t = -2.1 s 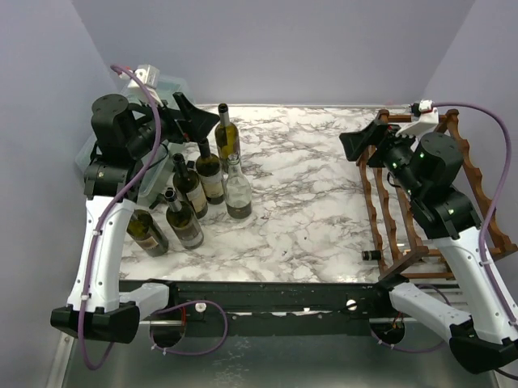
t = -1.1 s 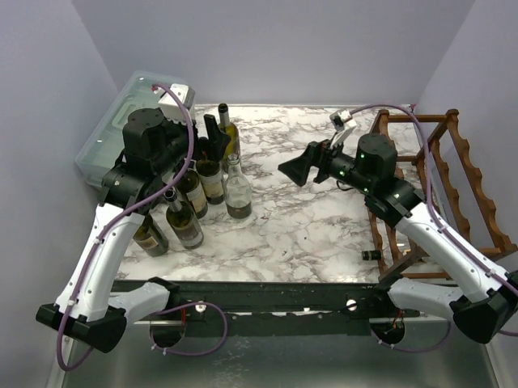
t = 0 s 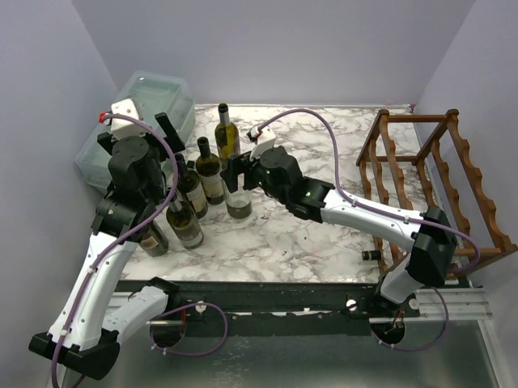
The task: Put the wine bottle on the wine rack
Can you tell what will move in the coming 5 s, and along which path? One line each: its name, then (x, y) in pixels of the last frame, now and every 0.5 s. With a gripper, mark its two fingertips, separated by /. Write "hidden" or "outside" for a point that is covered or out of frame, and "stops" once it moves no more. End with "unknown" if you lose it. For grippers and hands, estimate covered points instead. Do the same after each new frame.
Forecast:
clear glass wine bottle: (237, 193) (237, 193) (237, 193) (236, 192) (250, 196) (283, 205) (302, 210) hidden hidden hidden (303, 230)
robot's left gripper: (132, 135)/(167, 123) (130, 136)/(164, 121) (127, 139)/(160, 123) (126, 138)/(163, 127) (131, 141)/(167, 131) (133, 140)/(169, 131) (140, 139)/(177, 132) (157, 135)/(192, 133) stops
robot's right gripper: (220, 173)/(244, 164) (221, 175)/(241, 167) (222, 176)/(239, 169) (223, 172)/(236, 167) (238, 179)/(249, 172) (265, 189)/(274, 179) (291, 192)/(300, 182) (283, 208)/(288, 196) (270, 222)/(272, 211) (268, 233)/(268, 219) (262, 240)/(266, 212)

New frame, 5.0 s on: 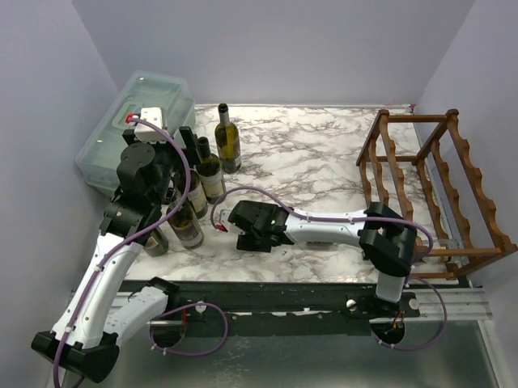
clear glass wine bottle: (303, 230) (303, 228) (303, 227) (303, 226) (303, 226) (303, 226) (308, 225) (312, 225) (315, 225) (320, 225) (332, 226)
robot's left gripper: (160, 136)/(195, 134) (161, 136)/(196, 134) (177, 135)/(210, 138) (240, 152)/(263, 170) (288, 200)/(300, 224) (307, 209)/(316, 235) (313, 211)/(320, 236) (314, 211)/(321, 237) (315, 210)/(321, 234) (324, 213)/(330, 236) (337, 217)/(342, 241)
robot's right gripper: (262, 240)/(266, 212) (258, 231)/(276, 206) (287, 197)/(316, 199) (341, 141)/(371, 153) (375, 121)/(408, 136) (387, 125)/(422, 137) (399, 133)/(434, 144) (402, 134)/(438, 145) stops

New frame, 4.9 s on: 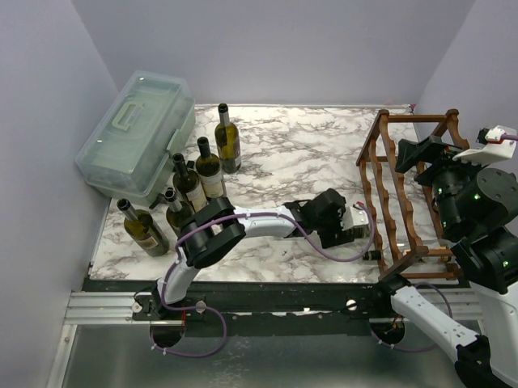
clear glass wine bottle: (331, 226) (338, 226) (344, 225) (352, 224) (358, 223) (359, 223) (359, 223) (359, 223) (359, 223) (368, 222) (393, 221)
robot's left gripper: (335, 216)/(340, 241) (341, 216)/(345, 240) (347, 213)/(351, 238) (357, 212)/(361, 236) (361, 211)/(364, 238) (365, 207)/(368, 235) (339, 208)/(344, 236) (311, 211)/(318, 234) (309, 218)/(314, 232) (315, 221)/(317, 231) (337, 219)/(340, 228)
robot's right gripper: (402, 138)/(439, 147) (402, 138)/(439, 148) (401, 139)/(438, 148) (400, 139)/(437, 148) (396, 139)/(433, 148) (394, 139)/(430, 147) (394, 139)/(429, 147) (394, 140)/(430, 148) (395, 140)/(431, 149) (398, 141)/(433, 150) (411, 145)/(447, 155)

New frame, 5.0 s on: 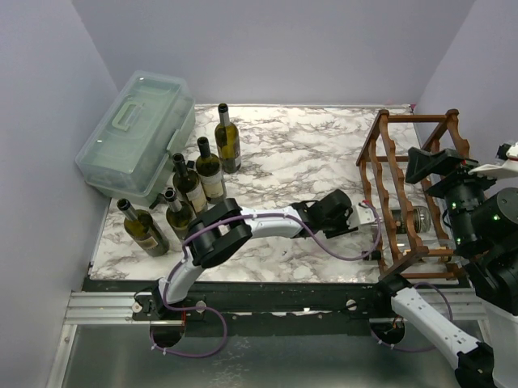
clear glass wine bottle: (393, 221) (406, 219) (406, 219) (407, 221) (409, 221) (411, 221) (414, 221) (413, 221) (411, 221) (411, 221) (416, 221)
robot's left gripper: (338, 219)/(341, 228) (359, 218)/(361, 227) (359, 219)/(361, 227) (358, 219)/(360, 227) (360, 218)/(361, 226) (364, 216)/(365, 225) (366, 216)/(367, 225) (360, 213)/(363, 229) (352, 213)/(356, 227) (356, 220)/(358, 228) (356, 216)/(361, 233)

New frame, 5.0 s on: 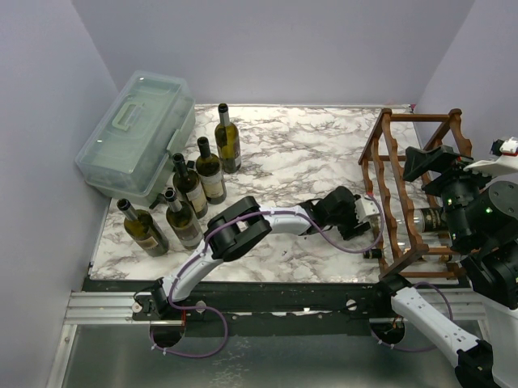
dark green wine bottle: (184, 223) (184, 223) (184, 223) (184, 223) (184, 223) (184, 223) (184, 223) (188, 222) (195, 220) (237, 208) (279, 193)
robot's left gripper: (357, 216)/(362, 233) (338, 214)/(347, 238) (307, 174)/(324, 198) (227, 139)/(259, 155) (159, 168)/(195, 169) (159, 191)/(186, 191) (163, 198)/(183, 198) (170, 196)/(183, 195) (182, 194)/(192, 195) (223, 181)/(233, 183) (274, 156)/(283, 158)
robot's right gripper: (409, 145)/(445, 156) (402, 147)/(437, 157) (366, 147)/(398, 153) (335, 146)/(363, 148) (315, 156)/(339, 157) (314, 156)/(336, 156) (314, 157)/(337, 157) (316, 158)/(338, 158) (315, 161)/(338, 160) (317, 170)/(341, 167) (314, 179)/(338, 175)

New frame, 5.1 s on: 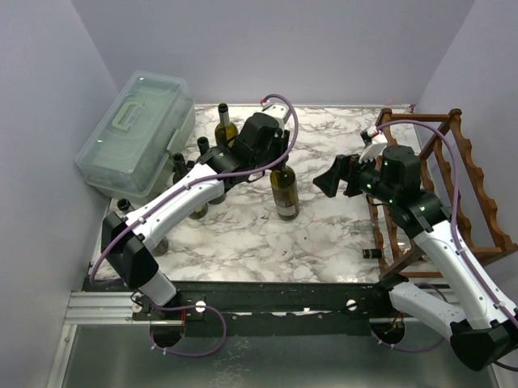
dark green wine bottle: (284, 191) (292, 193) (293, 194) (293, 194) (293, 194) (294, 194) hidden hidden hidden (344, 183) (350, 183)
robot's left gripper: (278, 154)/(287, 156) (297, 161)/(305, 166) (284, 154)/(307, 168) (256, 125)/(287, 140) (235, 135)/(265, 149) (232, 130)/(263, 143) (231, 130)/(261, 143) (231, 131)/(261, 144) (222, 128)/(254, 140) (207, 126)/(242, 135) (205, 126)/(241, 135)
robot's right gripper: (314, 179)/(338, 175) (319, 180)/(343, 176) (314, 185)/(337, 179) (289, 188)/(311, 179) (284, 175)/(306, 171) (292, 169)/(301, 168) (303, 164)/(312, 161) (318, 161)/(326, 156) (323, 162)/(330, 156) (320, 172)/(325, 165) (322, 176)/(327, 170)

